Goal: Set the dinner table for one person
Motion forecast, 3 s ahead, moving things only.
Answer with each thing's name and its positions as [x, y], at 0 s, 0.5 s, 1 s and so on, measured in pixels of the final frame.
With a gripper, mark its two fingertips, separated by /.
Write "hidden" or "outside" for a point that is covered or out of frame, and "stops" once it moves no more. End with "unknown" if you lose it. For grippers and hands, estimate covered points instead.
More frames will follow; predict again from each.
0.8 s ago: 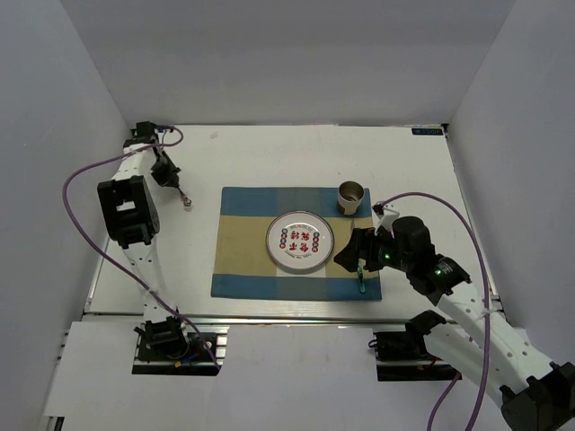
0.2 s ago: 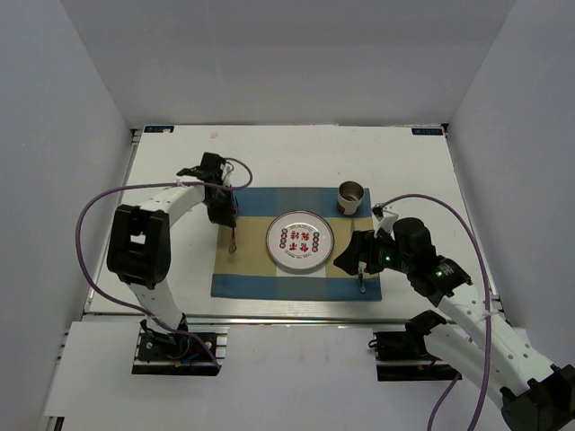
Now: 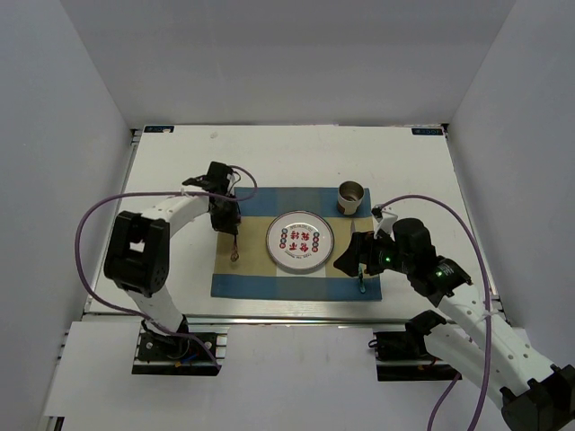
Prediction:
metal fork: [235, 236] [237, 247] [237, 253] [237, 259] [236, 265] stops
robot's left gripper: [236, 232]/[236, 232] [236, 245]/[236, 245] [238, 248]/[238, 248] [238, 253]/[238, 253] [237, 255]/[237, 255] [233, 260]/[238, 260] [217, 243]/[246, 238]
robot's right gripper: [335, 263]/[355, 258] [334, 264]/[354, 259] [334, 264]/[354, 259] [334, 265]/[354, 261] [334, 265]/[354, 260] [334, 265]/[354, 260] [349, 249]/[374, 247]

